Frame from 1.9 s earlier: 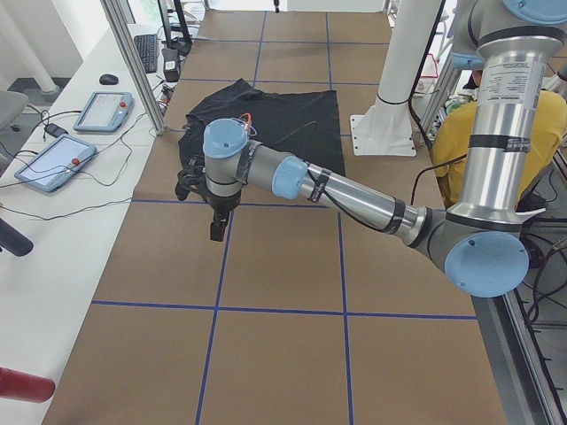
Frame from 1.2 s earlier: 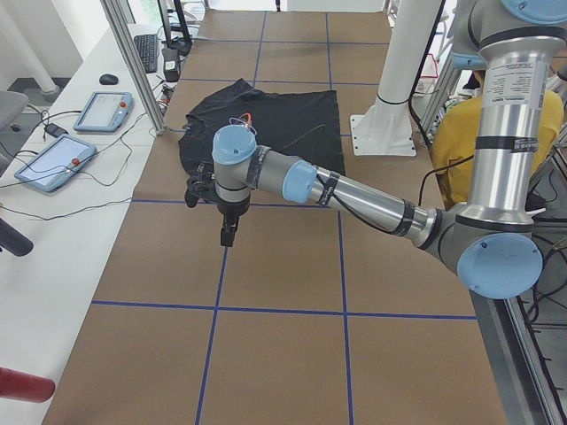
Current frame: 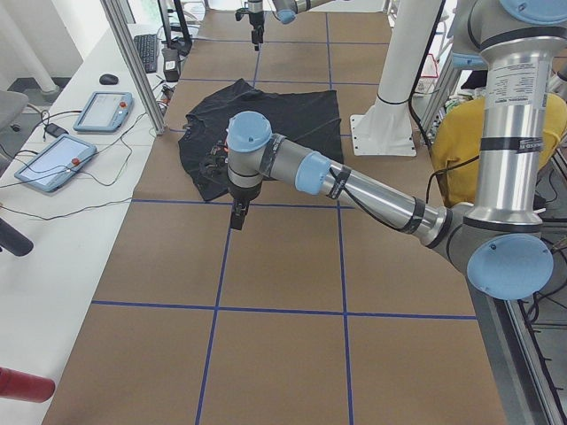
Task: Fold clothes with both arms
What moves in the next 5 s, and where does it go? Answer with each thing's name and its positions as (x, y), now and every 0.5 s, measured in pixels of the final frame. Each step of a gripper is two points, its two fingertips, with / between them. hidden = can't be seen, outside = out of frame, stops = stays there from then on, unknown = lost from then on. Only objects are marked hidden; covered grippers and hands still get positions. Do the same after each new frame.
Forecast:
robot's left gripper: (238, 225)/(246, 197) (237, 223)/(246, 195) (237, 222)/(246, 195) (237, 223)/(246, 196) (237, 223)/(246, 196) (237, 223)/(246, 196) (237, 223)/(246, 196) (234, 220)/(244, 193) (206, 209)/(219, 186) (185, 201)/(199, 182) (188, 201)/(201, 187)
robot's right gripper: (253, 57)/(258, 51) (240, 73)/(246, 69) (241, 82)/(246, 77) (242, 84)/(246, 80) (241, 80)/(241, 80) (239, 81)/(239, 81) (235, 100)/(235, 100) (234, 106)/(236, 104) (239, 98)/(245, 93) (256, 85)/(261, 81) (260, 81)/(266, 77)

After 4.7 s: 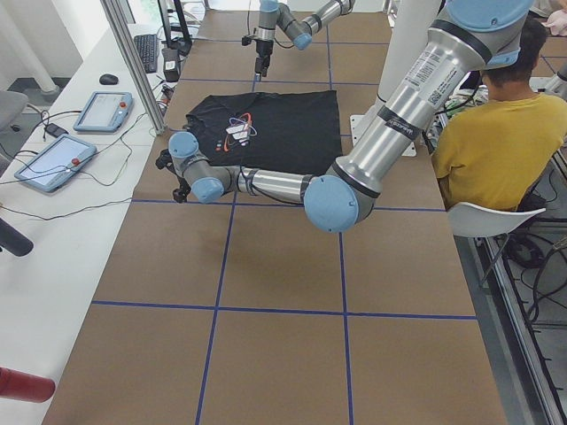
robot's left gripper: (185, 199)/(199, 183) (190, 199)/(202, 188) (197, 199)/(206, 190) (200, 201)/(208, 193) (203, 202)/(208, 196) (206, 193)/(206, 193) (209, 168)/(209, 167) (213, 148)/(213, 148) (212, 143)/(212, 142) (217, 142)/(218, 137) (225, 140)/(227, 124)

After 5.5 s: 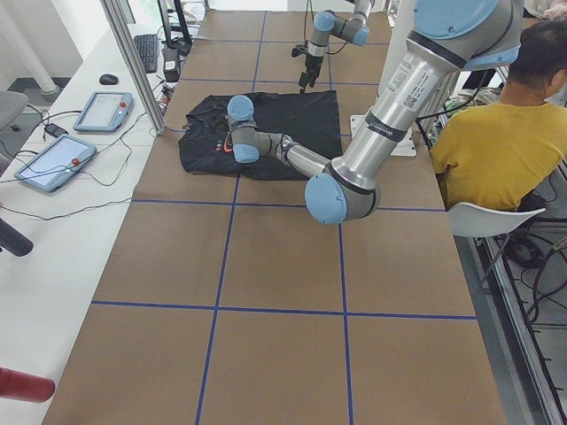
robot's left gripper: (236, 145)/(238, 129) (245, 153)/(246, 135) (248, 153)/(250, 136) (249, 153)/(250, 135) (249, 154)/(250, 136) (249, 153)/(251, 135) (280, 160)/(279, 142) (323, 176)/(319, 155) (343, 184)/(337, 166) (346, 183)/(340, 168) (345, 182)/(341, 171)
robot's right gripper: (305, 94)/(314, 88) (323, 96)/(331, 88) (328, 96)/(335, 88) (331, 95)/(337, 87) (332, 96)/(337, 90) (334, 92)/(335, 92) (337, 88)/(337, 88) stops

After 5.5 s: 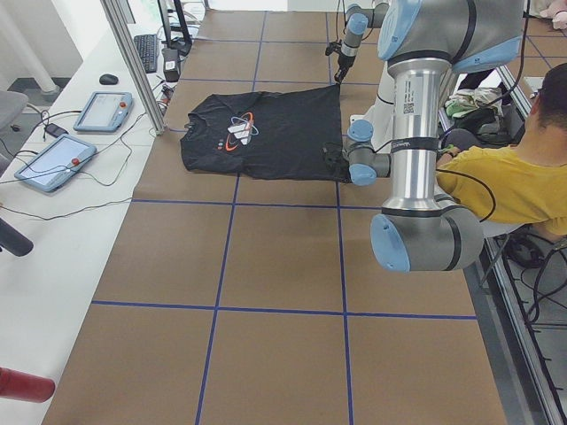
black T-shirt: (265, 134) (268, 132) (271, 129) (267, 129) (257, 131) (248, 133) (245, 131) (243, 130) stops
robot's left gripper: (344, 181)/(341, 174) (343, 177)/(343, 177) (350, 158)/(350, 158) (350, 137)/(350, 137) (315, 127)/(315, 127) (269, 135)/(269, 135) (239, 146)/(239, 146) (220, 150)/(220, 150) (211, 156)/(211, 156) (207, 165)/(205, 160) (207, 168)/(203, 154)
robot's right gripper: (338, 87)/(338, 87) (339, 87)/(339, 87) (341, 81)/(342, 81) (343, 68)/(344, 68) (322, 61)/(322, 61) (287, 62)/(288, 62) (263, 60)/(264, 60) (249, 65)/(249, 65) (242, 74)/(242, 73) (238, 81)/(239, 81) (235, 83)/(243, 79)

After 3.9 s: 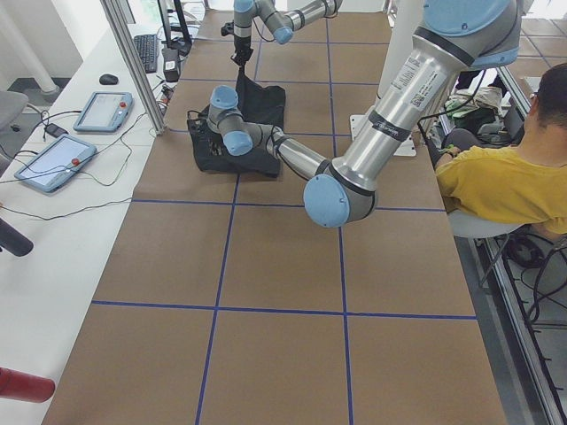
black T-shirt: (241, 129) (241, 131) (240, 132) (240, 133) (240, 133) (240, 133) (240, 133) (241, 132) (242, 132) (259, 122) (271, 122)
robot's left gripper: (213, 153)/(213, 153) (207, 163)/(207, 162) (207, 168)/(204, 155) (207, 166)/(203, 152) (204, 165)/(201, 151) (202, 163)/(199, 149) (202, 163)/(198, 149) (202, 164)/(199, 150) (202, 164)/(199, 150) (203, 162)/(199, 147) (212, 154)/(209, 139)
robot's right gripper: (243, 71)/(243, 71) (239, 79)/(240, 79) (235, 83)/(240, 80) (253, 84)/(263, 80) (274, 89)/(283, 85) (278, 93)/(286, 89) (280, 95)/(284, 93) (282, 93)/(282, 93) (291, 82)/(291, 82) (315, 78)/(316, 78) (348, 86)/(351, 84)

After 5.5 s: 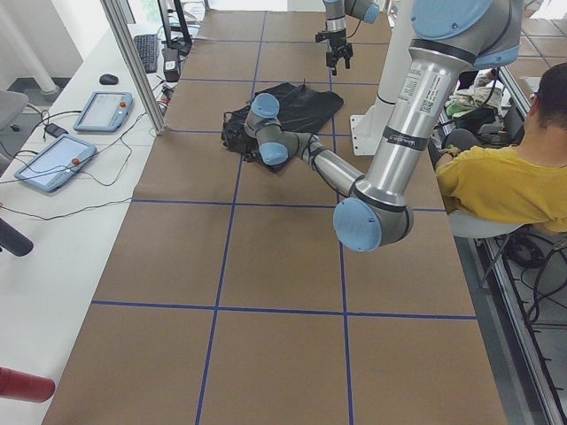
black T-shirt: (282, 122) (282, 122) (282, 122) (279, 123) (275, 123) (269, 124) (260, 126) (252, 127) (245, 129) stops
robot's left gripper: (242, 157)/(238, 142) (274, 170)/(270, 155) (279, 172)/(275, 158) (277, 173)/(274, 163) (268, 166)/(268, 166) (229, 153)/(229, 153) (195, 139)/(195, 139) (182, 137)/(182, 136) (171, 136)/(172, 128) (183, 146)/(185, 126) (194, 157)/(196, 137)
robot's right gripper: (337, 77)/(349, 70) (319, 72)/(332, 68) (316, 73)/(329, 69) (316, 73)/(329, 69) (316, 73)/(329, 69) (312, 71)/(326, 67) (305, 67)/(318, 64) (303, 69)/(316, 67) (304, 80)/(316, 77) (310, 98)/(314, 90) (307, 115)/(303, 105)

